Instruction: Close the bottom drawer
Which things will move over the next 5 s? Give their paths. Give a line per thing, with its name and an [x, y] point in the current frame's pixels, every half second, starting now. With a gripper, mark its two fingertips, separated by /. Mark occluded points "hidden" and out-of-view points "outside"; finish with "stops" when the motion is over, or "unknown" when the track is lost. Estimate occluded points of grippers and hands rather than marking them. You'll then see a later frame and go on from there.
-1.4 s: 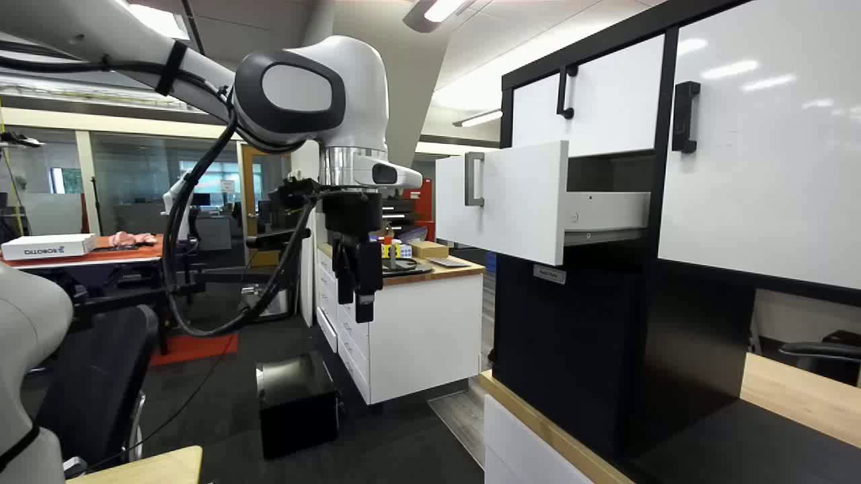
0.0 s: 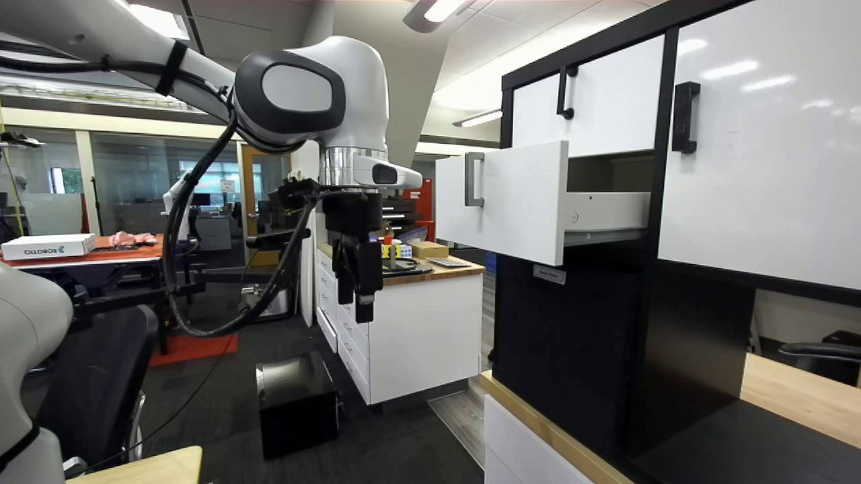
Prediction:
white drawer with gray handle: [527, 202] [527, 202] [527, 202] [527, 202] [527, 202] [527, 202] [527, 202] [527, 202] [531, 202] [544, 202] [561, 202]
gripper: [365, 321]/[347, 304] [365, 320]/[348, 304] [382, 296]/[362, 283] [415, 247]/[394, 241] [448, 206]/[425, 204] [464, 189]/[442, 188] [470, 186]/[455, 185] [474, 179]/[469, 179] [475, 179]/[471, 179] [498, 179]/[494, 180] [532, 179]/[526, 180]

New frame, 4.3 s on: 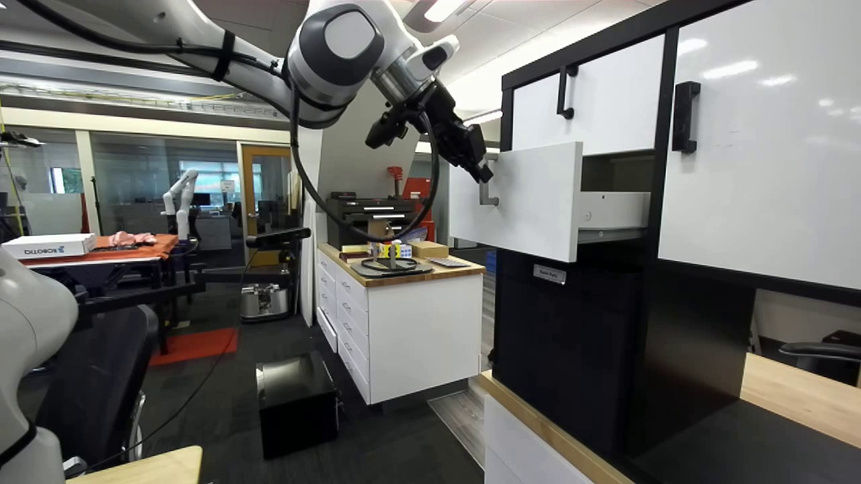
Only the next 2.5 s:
white drawer with gray handle: [538, 202] [555, 202] [573, 202] [580, 202] stops
gripper: [489, 179]/[484, 179] [521, 179]/[516, 180] [550, 181]/[545, 182] [553, 178]/[537, 180] [535, 173]/[508, 179] [503, 197]/[478, 202]

